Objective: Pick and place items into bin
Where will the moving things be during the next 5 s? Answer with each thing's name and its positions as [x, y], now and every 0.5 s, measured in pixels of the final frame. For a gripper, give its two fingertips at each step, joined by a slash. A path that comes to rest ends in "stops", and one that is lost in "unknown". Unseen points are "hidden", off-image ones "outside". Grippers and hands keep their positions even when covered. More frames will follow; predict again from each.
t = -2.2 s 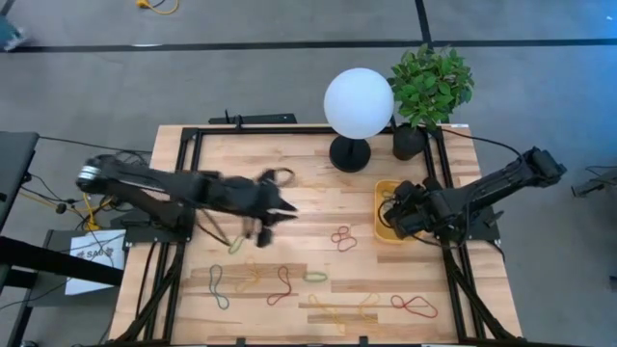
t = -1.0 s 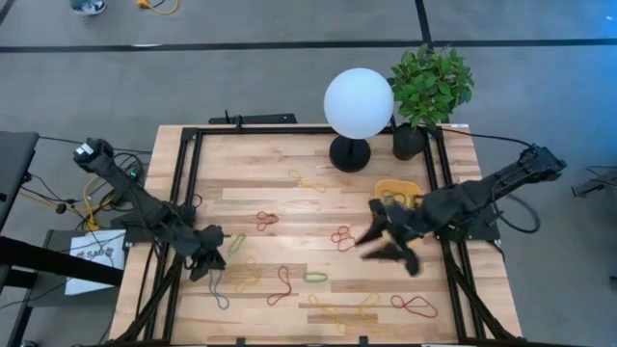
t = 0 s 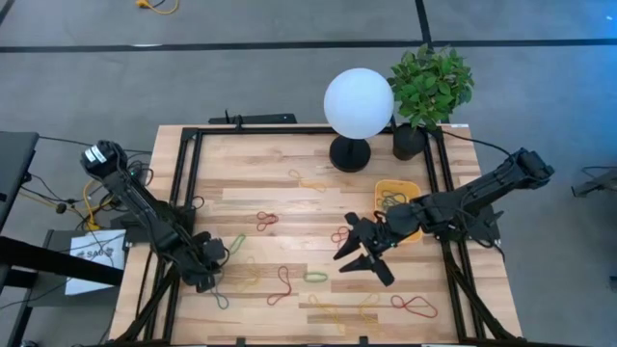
dark green rubber band: [218, 287] [218, 287] [218, 287] [219, 288] [226, 290] [275, 254] [277, 249] [275, 245] stops
robot's left gripper: [217, 266]/[218, 270] [218, 259]/[218, 263] [217, 261]/[217, 266] [218, 262]/[218, 265] [246, 264]/[246, 264] [267, 241]/[267, 242] [272, 235]/[272, 235] stops
robot's right gripper: [339, 270]/[334, 260] [339, 269]/[335, 258] [340, 269]/[335, 259] [340, 269]/[335, 258] [328, 243]/[327, 232] [302, 261]/[301, 249] [275, 246]/[276, 232] [276, 241]/[277, 235] [279, 241]/[279, 239] [275, 246]/[276, 237] [272, 244]/[272, 237]

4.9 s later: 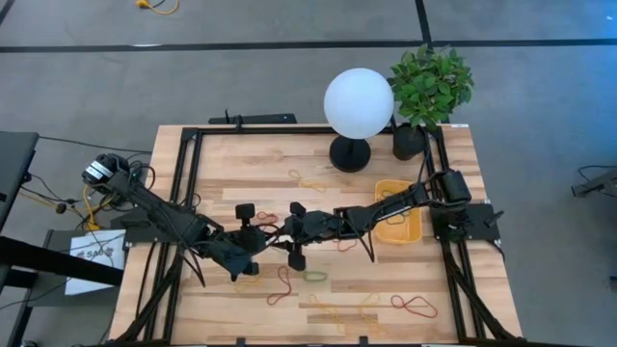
dark green rubber band: [272, 245] [280, 238] [289, 231] [346, 216] hidden hidden [390, 205] stops
robot's left gripper: [272, 234]/[272, 234] [272, 237]/[272, 237] [269, 234]/[269, 238] [260, 230]/[261, 234] stops
robot's right gripper: [271, 245]/[272, 236] [274, 241]/[274, 241] [285, 228]/[285, 227] [354, 182]/[354, 182] [399, 180]/[399, 180] [398, 192]/[402, 190] [390, 208]/[395, 203] [390, 262]/[393, 255] [405, 299]/[407, 291] [402, 303]/[405, 296] [403, 311]/[407, 305]

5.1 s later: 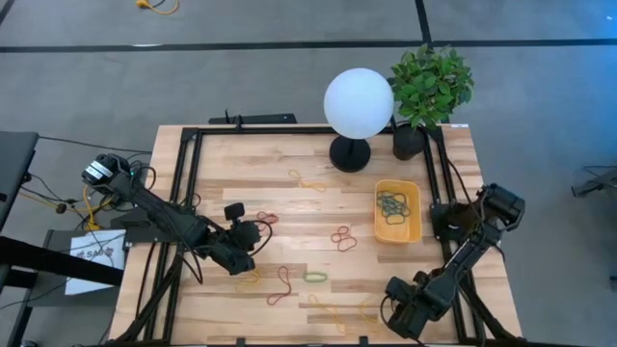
red rubber band: hidden hidden [383, 258] [397, 223] hidden hidden hidden hidden hidden hidden hidden
robot's right gripper: [402, 310]/[406, 304] [395, 301]/[395, 300] [383, 253]/[383, 253] [399, 206]/[399, 206] [390, 221]/[390, 221] [392, 226]/[394, 222] [368, 226]/[371, 219] [340, 231]/[343, 225] [338, 238]/[342, 232] [338, 235]/[342, 229] [339, 234]/[339, 234]

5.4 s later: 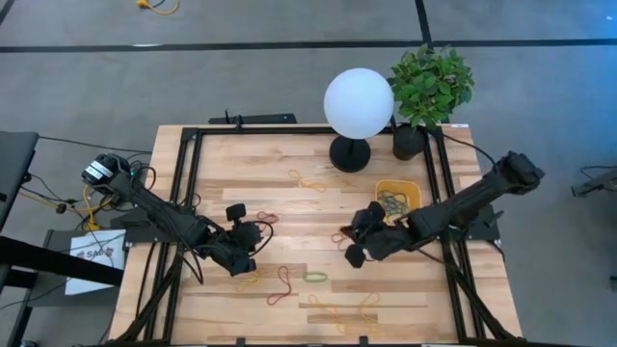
red rubber band: [343, 238] hidden hidden [340, 233] [339, 232] hidden [354, 214] hidden hidden hidden [389, 229]
robot's left gripper: [262, 232]/[263, 236] [262, 232]/[263, 236] [263, 232]/[263, 236] [263, 232]/[263, 236] [263, 232]/[263, 236] [263, 232]/[264, 237] [263, 232]/[263, 237] [262, 235]/[263, 239] [273, 239]/[273, 244] [272, 239]/[273, 243] [260, 215]/[261, 220]
robot's right gripper: [341, 229]/[342, 229] [342, 244]/[344, 240] [339, 235]/[343, 231] [335, 222]/[340, 218] [335, 225]/[339, 220] [334, 223]/[335, 222] [345, 215]/[345, 215] [398, 215]/[398, 215] [396, 228]/[398, 227] [391, 227]/[398, 221] [379, 203]/[386, 192]

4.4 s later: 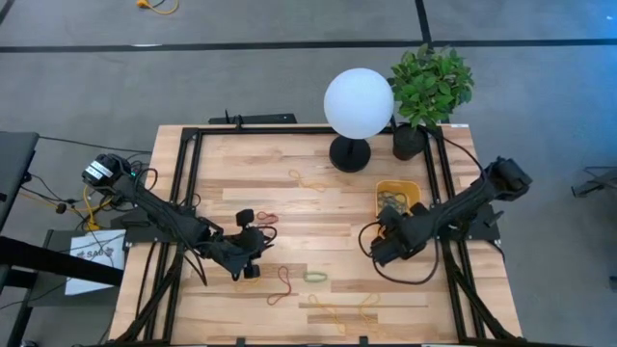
red rubber band: [267, 221] [267, 221] [267, 221] [267, 221] [267, 221] [268, 221] [269, 221] [290, 223] [309, 227] [316, 230] [318, 229]
robot's left gripper: [272, 239]/[273, 244] [266, 226]/[267, 231] [227, 176]/[229, 181] [249, 196]/[251, 200] [266, 213]/[267, 216] [272, 214]/[274, 217] [273, 214]/[275, 216] [290, 213]/[290, 213] [311, 218]/[311, 218] [323, 223]/[323, 223] [323, 224]/[323, 224]
robot's right gripper: [393, 229]/[399, 224] [377, 209]/[385, 199] [399, 182]/[404, 171] [368, 221]/[369, 210] [347, 229]/[348, 219] [345, 224]/[346, 216] [344, 218]/[345, 210] [342, 213]/[345, 205] [334, 220]/[335, 212] [313, 232]/[314, 223] [313, 230]/[314, 224]

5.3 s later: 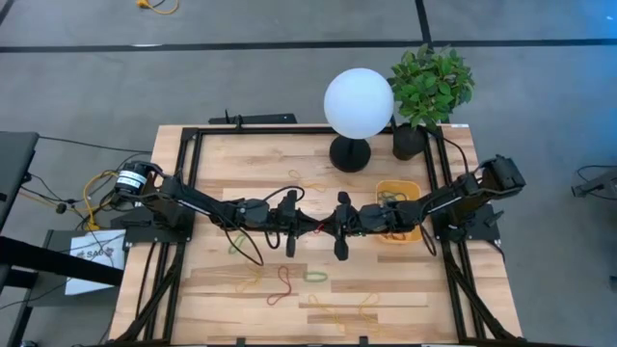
red rubber band: [319, 228] [345, 220] [372, 211] [388, 205] hidden hidden [392, 227] stops
red rubber band: [281, 286] [281, 286] [281, 286] [281, 286] [281, 286] [281, 286] [281, 286] [281, 286] [281, 286] [282, 281] [293, 247]
robot's left gripper: [323, 225]/[323, 225] [319, 222]/[319, 226] [314, 224]/[315, 227] [314, 224]/[315, 227] [314, 224]/[315, 227] [313, 241]/[313, 245] [295, 282]/[293, 286] [282, 266]/[282, 269] [284, 264]/[284, 267] [286, 263]/[286, 263] [293, 238]/[293, 238]
robot's right gripper: [314, 226]/[314, 226] [324, 221]/[324, 221] [366, 207]/[366, 207] [391, 209]/[391, 209] [390, 216]/[393, 214] [378, 216]/[381, 213] [347, 254]/[347, 249] [339, 260]/[339, 254] [339, 260]/[339, 255] [339, 260]/[339, 254] [330, 241]/[331, 236]

